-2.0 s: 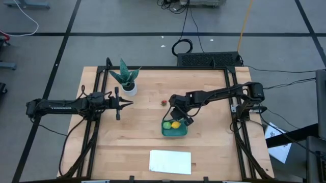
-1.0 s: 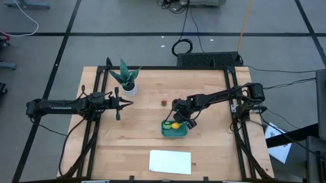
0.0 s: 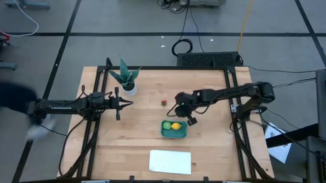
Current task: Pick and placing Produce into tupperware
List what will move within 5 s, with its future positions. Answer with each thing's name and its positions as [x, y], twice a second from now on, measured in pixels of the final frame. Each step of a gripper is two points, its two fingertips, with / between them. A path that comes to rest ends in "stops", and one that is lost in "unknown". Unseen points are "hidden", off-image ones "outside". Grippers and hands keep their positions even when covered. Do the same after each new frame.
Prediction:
robot's left gripper: [133, 102]/[133, 103] [133, 102]/[133, 103] [133, 102]/[133, 103] [133, 101]/[133, 102] [133, 101]/[133, 102] [133, 100]/[133, 101] [133, 98]/[133, 98] [139, 86]/[139, 87] [158, 77]/[158, 78] [168, 71]/[168, 72] [169, 70]/[169, 71]
robot's right gripper: [178, 114]/[178, 114] [182, 101]/[182, 101] [192, 102]/[192, 102] [198, 104]/[198, 104] [199, 107]/[199, 107] stops

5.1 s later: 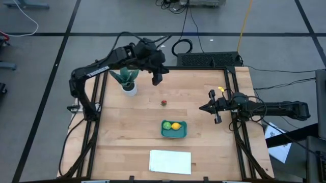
robot's left gripper: [169, 71]/[169, 71] [169, 76]/[169, 76] [168, 78]/[169, 79] [168, 78]/[168, 81] [165, 77]/[166, 85] [165, 80]/[166, 89] [165, 90]/[167, 97] [165, 93]/[168, 100] [161, 97]/[165, 104] [165, 98]/[168, 104] [164, 99]/[167, 106]

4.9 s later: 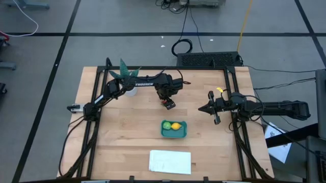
red strawberry: [164, 103] [164, 103] [164, 103] [164, 103] hidden hidden hidden hidden hidden hidden [176, 107]
robot's left gripper: [164, 99]/[167, 105] [163, 100]/[166, 107] [163, 100]/[167, 106] [164, 101]/[166, 105] [162, 101]/[164, 105] [163, 96]/[164, 100] [163, 91]/[164, 95] [165, 88]/[166, 93] [166, 88]/[167, 92] [170, 93]/[171, 97] [177, 105]/[176, 110]

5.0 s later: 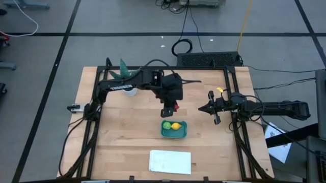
red strawberry: [176, 107] [178, 116] [176, 130] [174, 130] [173, 131] [172, 131] [171, 132] hidden hidden hidden hidden
robot's left gripper: [177, 105]/[176, 110] [180, 115]/[178, 120] [178, 129]/[175, 133] [176, 130]/[172, 133] [175, 131]/[171, 133] [173, 132]/[169, 134] [172, 131]/[168, 134] [172, 130]/[168, 132] [172, 131]/[168, 133] [172, 132]/[168, 134] [174, 134]/[170, 136]

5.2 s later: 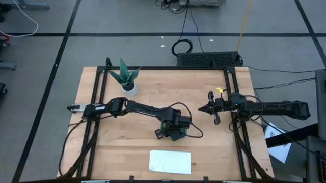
robot's left gripper: [174, 134]/[170, 136] [174, 133]/[169, 135] [175, 132]/[169, 135] [176, 131]/[169, 134] [178, 128]/[170, 132] [176, 123]/[171, 128] [171, 123]/[170, 123] [171, 110]/[171, 110] [160, 96]/[160, 96] [151, 97]/[151, 97] [144, 101]/[144, 101]

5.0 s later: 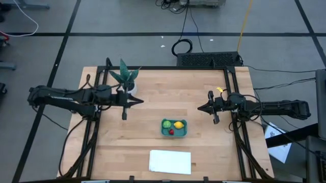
robot's left gripper: [144, 101]/[144, 101] [143, 99]/[143, 99] [139, 101]/[139, 101] [139, 97]/[139, 97] [135, 97]/[135, 97] [134, 98]/[134, 98] [134, 101]/[134, 101] stops
robot's right gripper: [198, 109]/[198, 109] [198, 108]/[198, 108] [198, 108]/[198, 108] [198, 104]/[198, 104] [199, 103]/[199, 103] [199, 103]/[199, 103] [199, 107]/[199, 107] [199, 121]/[199, 121] [195, 124]/[195, 124] [190, 128]/[190, 128] [187, 129]/[187, 129]

